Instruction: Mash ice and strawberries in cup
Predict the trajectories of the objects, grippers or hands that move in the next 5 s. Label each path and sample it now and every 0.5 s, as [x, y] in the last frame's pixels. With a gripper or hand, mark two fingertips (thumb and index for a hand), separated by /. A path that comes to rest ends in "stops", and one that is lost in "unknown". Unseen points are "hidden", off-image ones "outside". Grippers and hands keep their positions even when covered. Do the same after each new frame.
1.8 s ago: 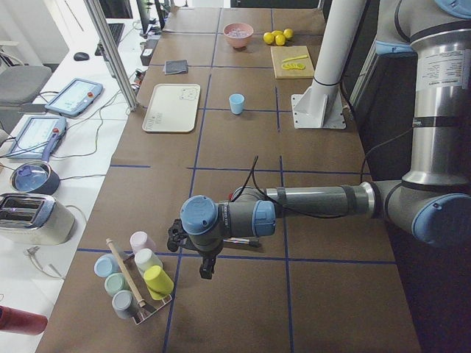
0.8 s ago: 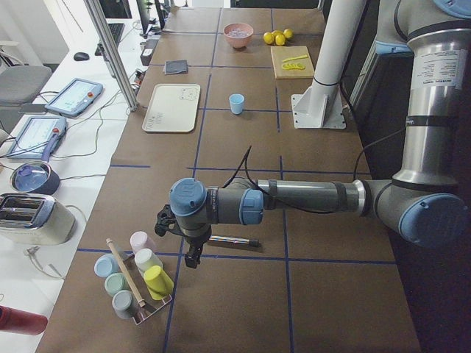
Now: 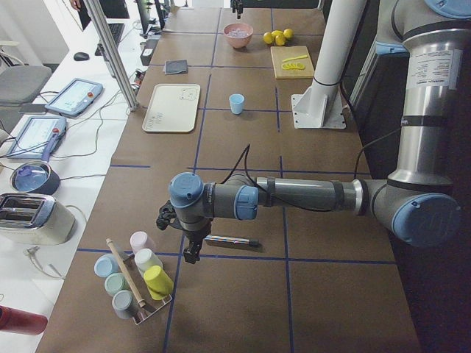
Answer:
clear ice cube: [240, 32] [240, 32] [240, 32] [240, 32] [240, 32] [240, 32] [240, 32] [239, 30] [237, 23] [235, 15] [235, 30]
human hand: [78, 9]/[76, 10] [61, 21]/[59, 24] [55, 25]/[53, 29] [58, 25]/[56, 28] [61, 24]/[59, 28] [61, 25]/[59, 28] [61, 25]/[59, 29] [60, 24]/[58, 28] [56, 21]/[54, 24] [52, 17]/[50, 20] outside
robot's right gripper: [240, 21]/[235, 15] [240, 25]/[236, 21] [242, 28]/[239, 25] [242, 32]/[238, 29] [242, 33]/[238, 30] [241, 34]/[238, 30] [242, 34]/[238, 30] [241, 33]/[239, 31] [242, 29]/[241, 28] [240, 16]/[239, 14] [227, 22]/[226, 21]

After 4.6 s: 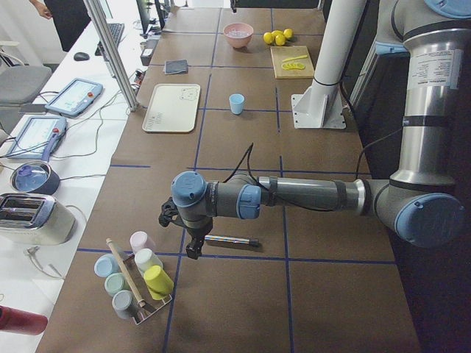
clear ice cube: [235, 13] [235, 36] [235, 59] [235, 79] [235, 88] [234, 96] [235, 96] hidden hidden hidden hidden
human hand: [51, 16]/[49, 19] outside outside outside outside [39, 14]/[38, 18] [46, 8]/[44, 13] [53, 10]/[52, 14] [61, 11]/[59, 16] [67, 13]/[65, 17] [68, 14]/[67, 18]
robot's right gripper: [236, 15]/[235, 13] [226, 28]/[225, 26] [231, 52]/[230, 50] [236, 81]/[236, 79] [234, 96]/[234, 93] [235, 96]/[235, 94] [235, 96]/[236, 94] [235, 97]/[236, 92] [235, 98]/[236, 88] [235, 91]/[236, 81] [235, 57]/[235, 50]

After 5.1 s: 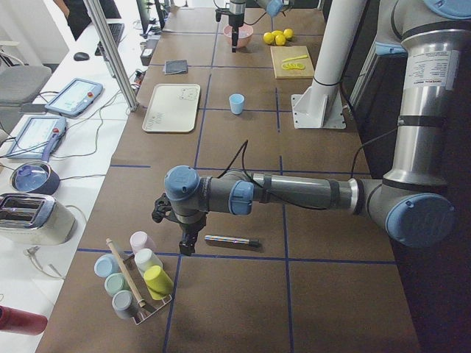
robot's right gripper: [234, 54]/[235, 46] [237, 32]/[235, 24] [244, 27]/[241, 20] [247, 32]/[243, 25] [248, 33]/[245, 26] [247, 35]/[244, 29] [245, 36]/[243, 31] stops

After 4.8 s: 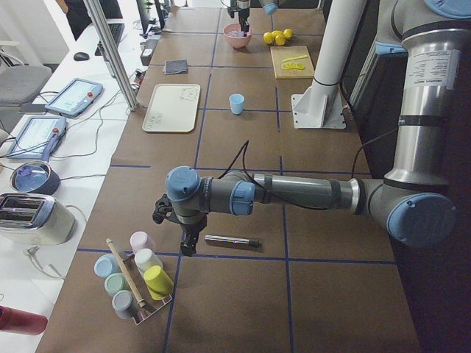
robot's right gripper: [246, 39]/[244, 35] [247, 39]/[244, 35] [246, 38]/[245, 36] [244, 31]/[243, 30] [239, 26]/[238, 25] [229, 35]/[229, 34] [232, 63]/[232, 61] [238, 90]/[238, 87] [240, 98]/[240, 95] stops

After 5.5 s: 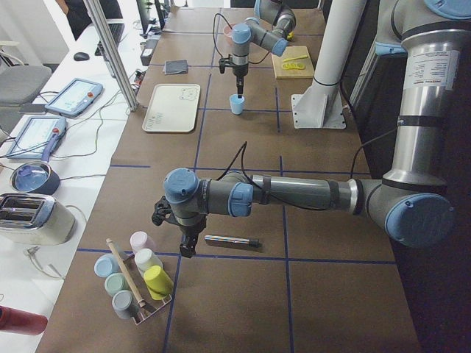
robot's right gripper: [240, 100]/[240, 92] [239, 98]/[239, 88] [227, 78]/[228, 69] [227, 46]/[227, 39] [236, 28]/[233, 20] [241, 25]/[239, 18] [241, 28]/[239, 21] [237, 32]/[235, 25] [235, 34]/[235, 27] [236, 35]/[235, 29] [234, 36]/[234, 31]

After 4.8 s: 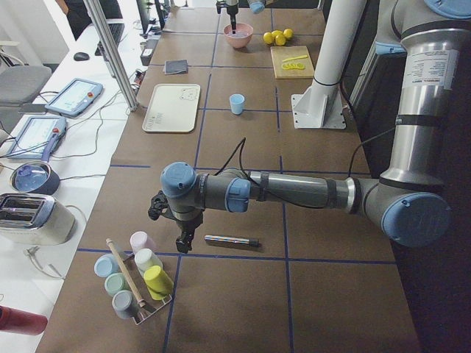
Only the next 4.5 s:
robot's right gripper: [235, 36]/[235, 29] [234, 36]/[234, 32] [234, 37]/[234, 32] [235, 37]/[235, 33] [236, 38]/[235, 33] [236, 38]/[235, 34] [235, 37]/[235, 35] [235, 31]/[234, 29] [232, 23]/[232, 22] [228, 49]/[228, 47]

